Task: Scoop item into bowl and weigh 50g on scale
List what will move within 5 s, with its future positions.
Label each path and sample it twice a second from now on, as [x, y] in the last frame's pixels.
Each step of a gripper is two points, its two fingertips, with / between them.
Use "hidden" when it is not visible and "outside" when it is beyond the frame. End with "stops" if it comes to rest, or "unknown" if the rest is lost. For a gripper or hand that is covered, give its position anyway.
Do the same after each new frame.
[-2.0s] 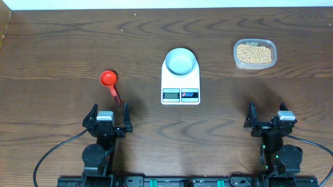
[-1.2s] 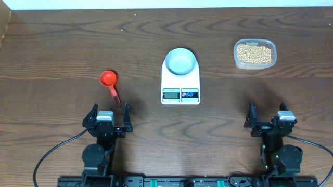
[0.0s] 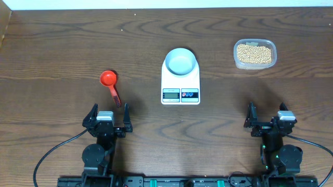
robot's left gripper: [98, 104]/[126, 105] [98, 104]/[126, 105] [98, 104]/[126, 105] [103, 110]/[129, 109] [112, 91]/[138, 92] [114, 91]/[136, 88] [112, 97]/[122, 93] [105, 94]/[115, 90] [93, 81]/[104, 78] [95, 76]/[105, 73] [100, 78]/[104, 77]
robot's right gripper: [251, 103]/[280, 104] [251, 103]/[280, 104] [241, 106]/[269, 103] [236, 97]/[262, 91] [236, 92]/[263, 85] [229, 88]/[252, 81] [225, 88]/[243, 82] stops

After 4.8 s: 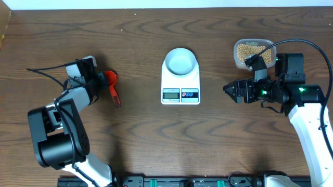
red measuring scoop: [110, 85] [111, 81] [120, 77] [133, 74] [150, 77] [157, 78] [159, 78] [170, 74] [199, 67] [225, 67] [233, 67]
robot's left gripper: [97, 78]/[106, 76] [102, 77]/[102, 77] [98, 71]/[99, 71] [124, 76]/[125, 75] [141, 80]/[142, 79] [150, 81]/[151, 81] [150, 81]/[150, 81] [148, 86]/[151, 78] [146, 89]/[153, 80] [167, 99]/[179, 98] [168, 102]/[185, 102]
robot's right gripper: [224, 88]/[241, 84] [224, 87]/[241, 83] [211, 73]/[225, 70] [176, 76]/[189, 71] [170, 81]/[181, 76] [170, 82]/[176, 80] [171, 80]/[172, 80] [174, 78]/[174, 78] [206, 68]/[206, 68] [240, 74]/[240, 74] [241, 72]/[241, 72]

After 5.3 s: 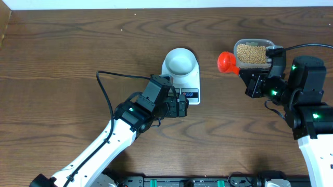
red measuring scoop: [233, 65] [233, 61] [233, 61] [233, 61] [233, 60] [233, 57] [233, 58] [233, 61] [235, 60] stops
robot's left gripper: [164, 102]/[188, 103] [164, 102]/[188, 103] [164, 102]/[188, 103] [164, 102]/[188, 103] [164, 102]/[188, 103] [164, 102]/[188, 103] [165, 101]/[189, 101] [166, 98]/[190, 99] [169, 91]/[193, 95] [181, 89]/[202, 94] [186, 94]/[206, 98]
robot's right gripper: [241, 71]/[241, 71] [241, 67]/[241, 67] [241, 67]/[241, 67] [241, 67]/[241, 67] [242, 67]/[242, 67] [242, 64]/[242, 64] [241, 67]/[241, 67] [241, 67]/[241, 67] [244, 66]/[244, 66] stops

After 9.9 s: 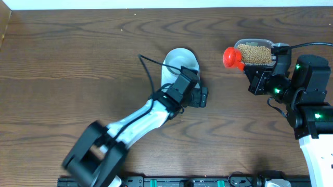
red measuring scoop: [237, 62] [239, 61] [243, 61] [246, 63] [248, 66] [249, 68] [249, 68] [249, 67] [250, 66] stops
robot's left gripper: [188, 89]/[208, 92] [182, 86]/[203, 90] [159, 76]/[180, 75] [154, 87]/[175, 87] [152, 97]/[173, 100] [144, 94]/[169, 104] [146, 97]/[168, 111] [148, 92]/[170, 108] [147, 90]/[169, 105] stops
robot's right gripper: [245, 68]/[245, 68] [247, 67]/[247, 67] [251, 66]/[251, 66] [253, 70]/[253, 70] [254, 71]/[254, 71] [254, 72]/[254, 72] [254, 73]/[254, 73] [254, 72]/[254, 72] [255, 71]/[255, 71] stops

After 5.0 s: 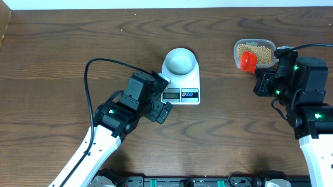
red measuring scoop: [252, 66] [254, 65] [255, 64] [250, 65] [254, 60] [268, 49] [266, 54] [266, 55] [266, 54] [263, 54] [260, 54]
robot's right gripper: [257, 71]/[257, 71] [259, 70]/[259, 70] [259, 69]/[259, 69] [254, 70]/[254, 70] [258, 52]/[258, 52] [272, 49]/[272, 49] [269, 55]/[269, 55] [272, 55]/[272, 55] [270, 55]/[270, 55] [264, 55]/[264, 55] [263, 57]/[263, 57]

